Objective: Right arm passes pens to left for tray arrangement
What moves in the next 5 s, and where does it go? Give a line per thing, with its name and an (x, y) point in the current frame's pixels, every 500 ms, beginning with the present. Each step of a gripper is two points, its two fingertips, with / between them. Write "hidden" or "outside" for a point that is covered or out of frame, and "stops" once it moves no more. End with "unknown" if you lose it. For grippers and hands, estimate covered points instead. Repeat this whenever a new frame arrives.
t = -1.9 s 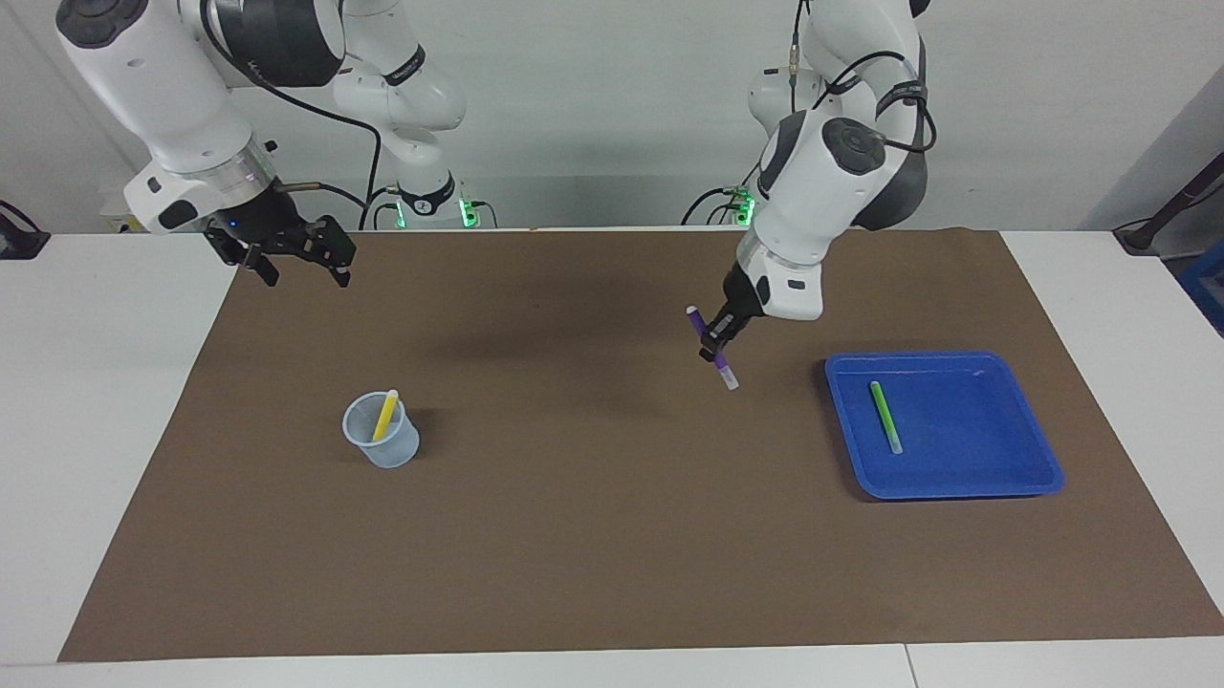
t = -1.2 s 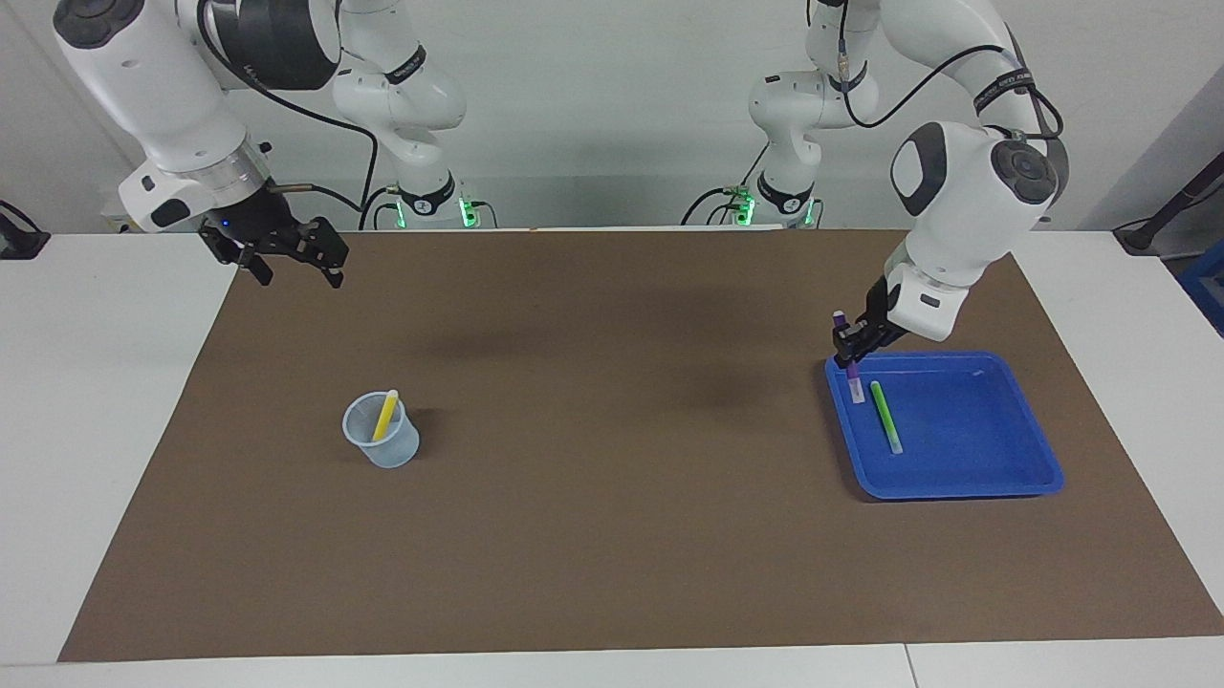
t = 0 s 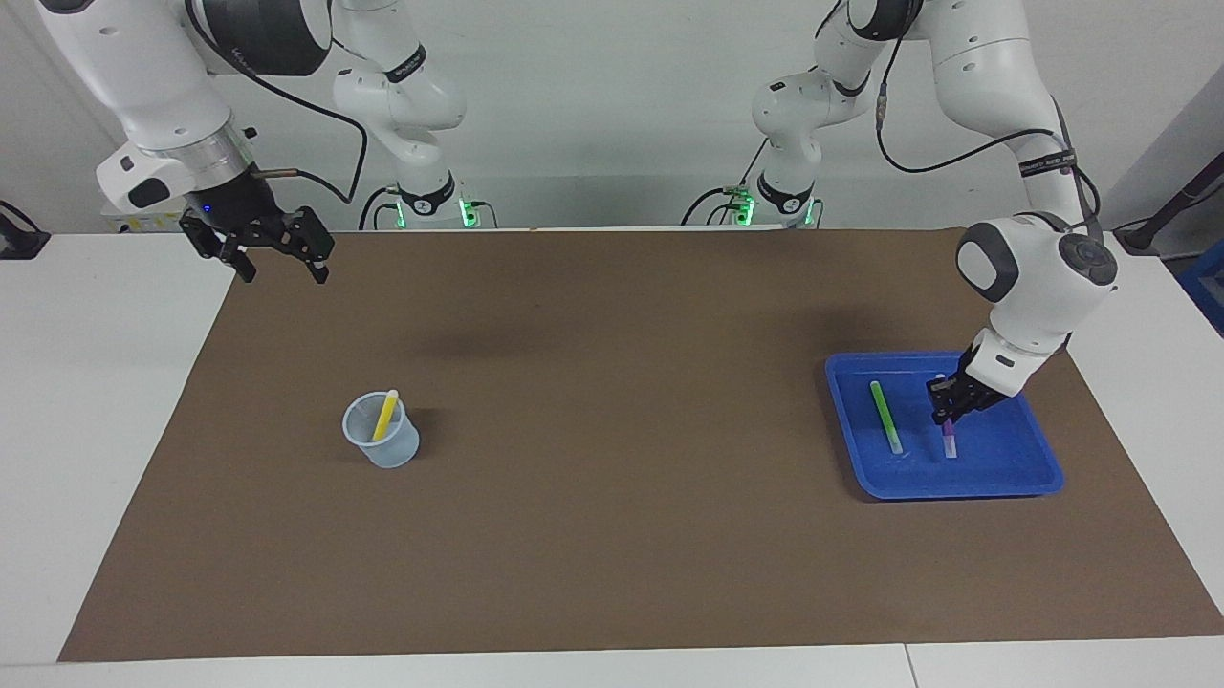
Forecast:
robot's left gripper: (940, 422)/(950, 421) (943, 426)/(952, 426) (926, 423)/(947, 423) (923, 423)/(950, 423) (946, 407)/(974, 407) (903, 371)/(929, 363) (846, 373)/(859, 355) (807, 388)/(806, 358) (780, 398)/(771, 358) (783, 401)/(763, 353) (784, 381)/(762, 333)
robot's right gripper: (254, 276)/(321, 278) (256, 275)/(323, 277) (256, 274)/(323, 275) (260, 267)/(327, 268) (260, 267)/(327, 267) (259, 267)/(327, 267) (255, 269)/(323, 265) (248, 268)/(317, 265) (244, 268)/(314, 265) (260, 286)/(331, 276) (318, 362)/(385, 347)

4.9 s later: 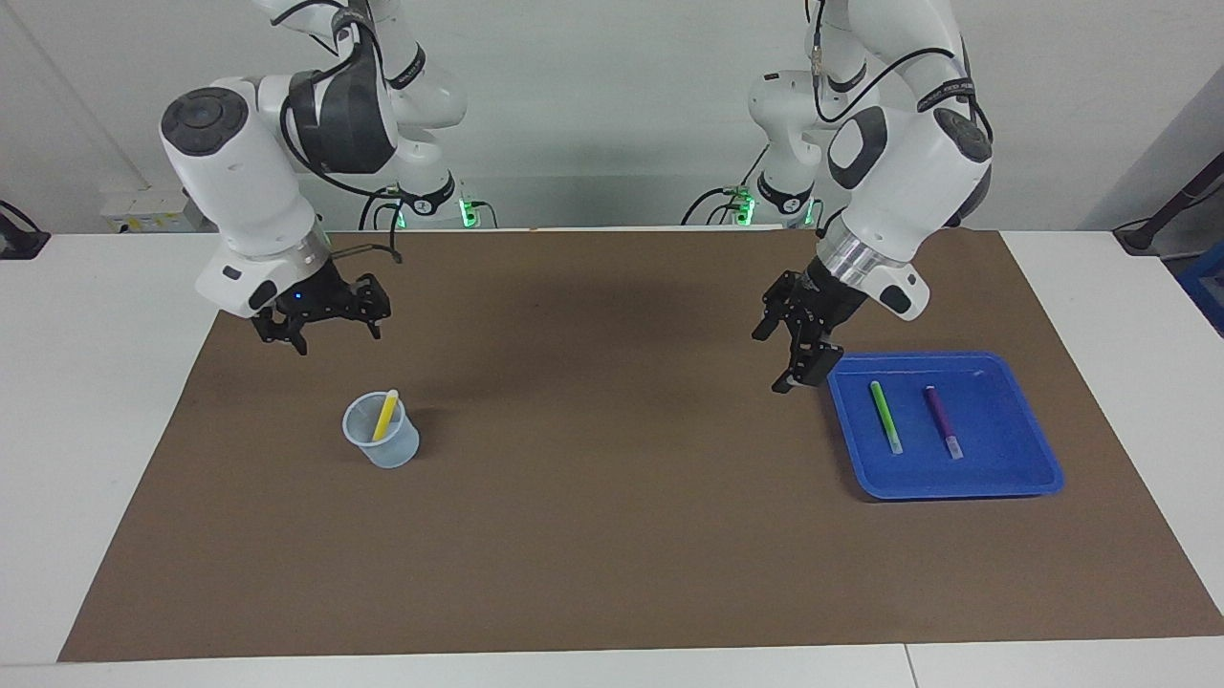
yellow pen: (382, 424) (382, 424) (382, 424) (382, 424) (382, 424) (382, 422) (376, 402) (350, 353) (407, 321) (511, 315) (565, 318)
robot's left gripper: (781, 389)/(760, 341) (790, 355)/(765, 309) (776, 350)/(754, 305) (777, 352)/(754, 309) (777, 352)/(754, 309) (776, 352)/(753, 309) (768, 350)/(747, 307) (770, 349)/(745, 305) (767, 347)/(735, 301) (713, 330)/(685, 285) (646, 308)/(617, 267)
robot's right gripper: (308, 350)/(376, 336) (353, 399)/(416, 383) (368, 406)/(411, 393) (375, 405)/(410, 394) (379, 403)/(405, 395) (382, 402)/(398, 397) (367, 387)/(380, 384) (338, 327)/(352, 323) (391, 290)/(404, 287) (489, 282)/(500, 280) (565, 282)/(575, 283)

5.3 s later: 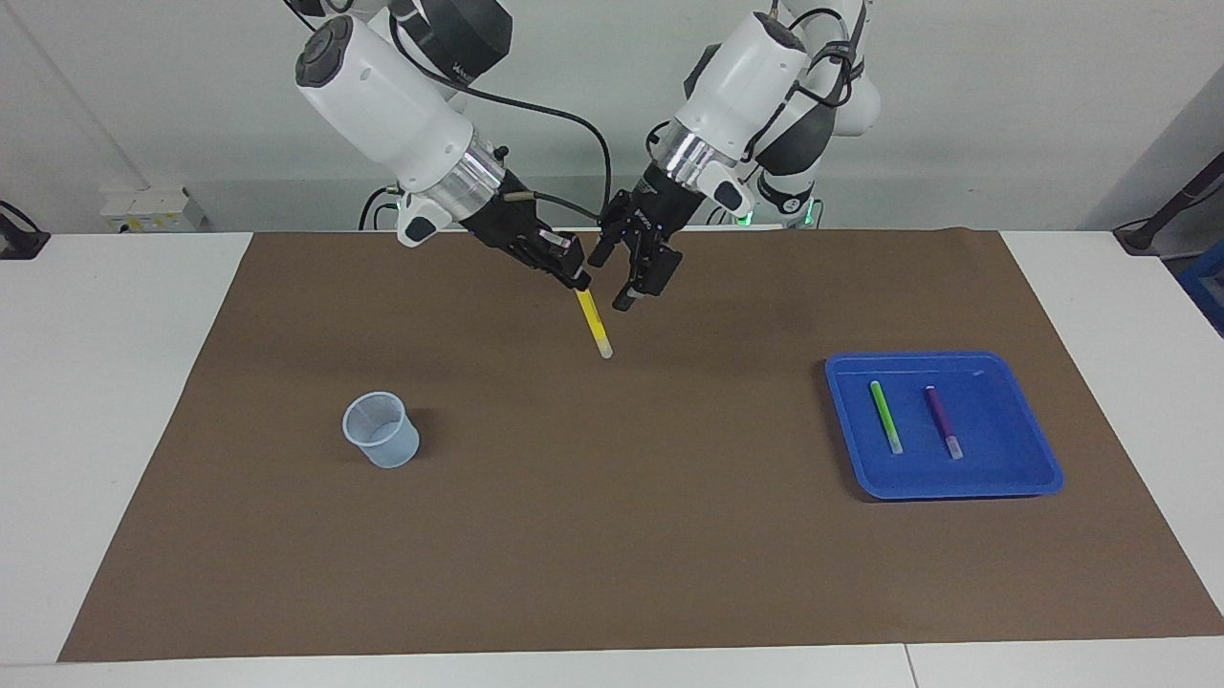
yellow pen: (593, 319) (593, 319) (593, 319) (591, 319) (591, 319) (591, 319) (591, 319) (605, 323) (635, 327) (723, 340) (815, 332)
robot's left gripper: (618, 308)/(593, 267) (610, 331)/(587, 293) (609, 348)/(586, 313) (602, 346)/(586, 320) (597, 343)/(587, 326) (593, 338)/(588, 330) (593, 338)/(589, 330) (596, 341)/(593, 333) (634, 346)/(635, 338) (721, 360)/(722, 353) (809, 351)/(814, 345)
robot's right gripper: (575, 282)/(584, 284) (574, 283)/(584, 285) (574, 283)/(584, 285) (574, 283)/(584, 285) (574, 283)/(584, 285) (573, 286)/(582, 288) (569, 285)/(587, 288) (530, 280)/(577, 290) (379, 283)/(436, 286) (257, 289)/(321, 293) (262, 282)/(326, 285)

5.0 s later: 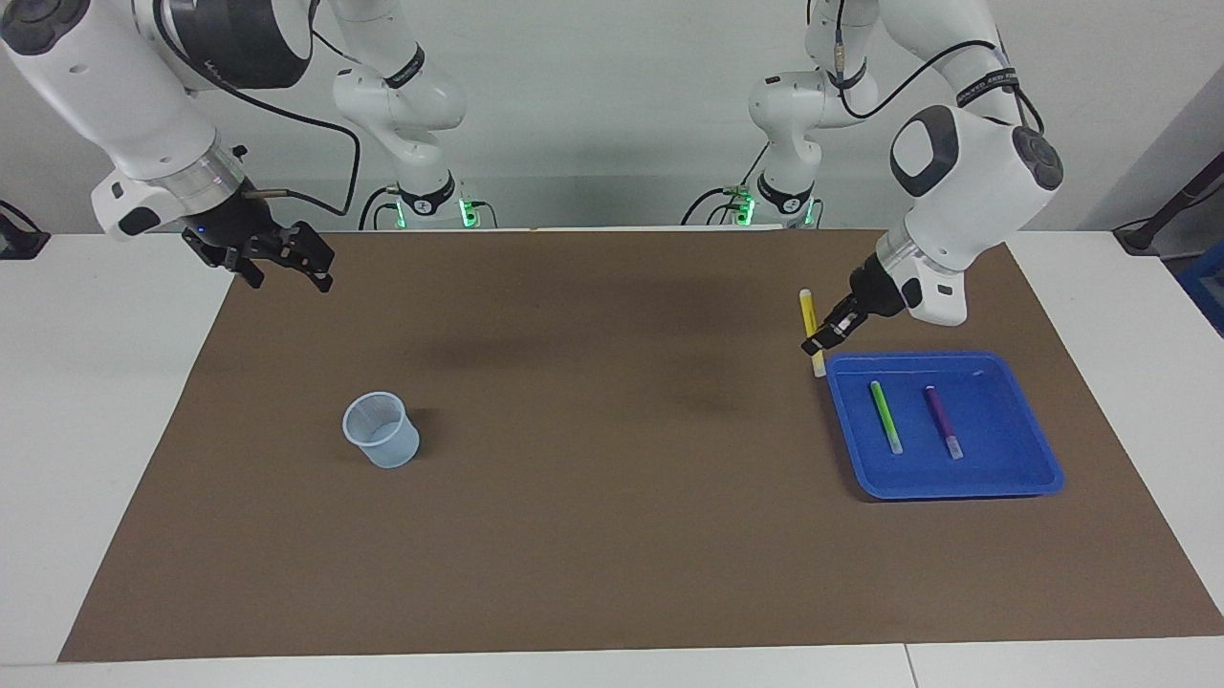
yellow pen: (813, 333) (875, 330) (931, 333) (977, 354) (996, 383) (995, 405) (986, 411) (980, 414) stops
robot's left gripper: (807, 352)/(811, 346) (862, 345)/(869, 341) (929, 345)/(939, 343) (971, 368)/(982, 367) (998, 394)/(1008, 393) (988, 419)/(999, 419) (987, 424)/(997, 423) (976, 426)/(986, 425) (978, 426)/(988, 425) (974, 426)/(1007, 424) (973, 410)/(1028, 406)
robot's right gripper: (262, 282)/(326, 286) (272, 269)/(334, 273) (270, 270)/(333, 274) (252, 276)/(318, 279) (250, 276)/(319, 273) (260, 272)/(329, 268) stops

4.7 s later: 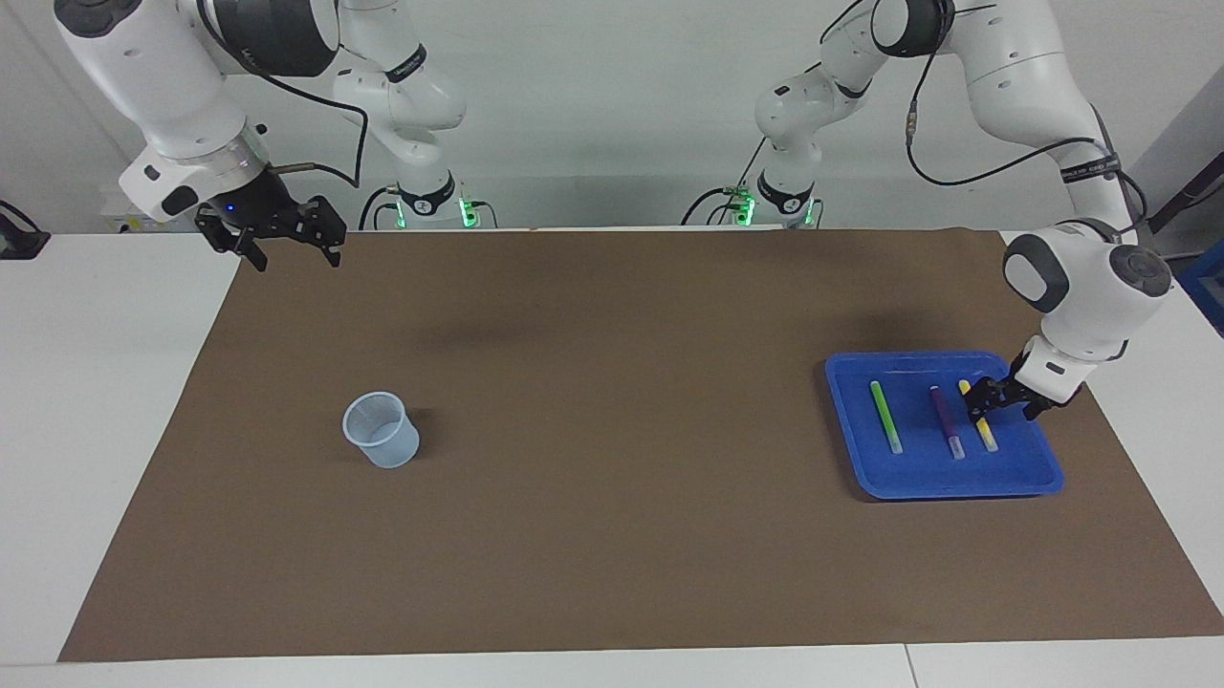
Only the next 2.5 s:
robot's left gripper: (977, 420)/(1026, 418) (966, 392)/(1022, 390) (952, 347)/(1011, 346) (946, 305)/(1002, 299) (923, 281)/(982, 276) (910, 290)/(971, 286)

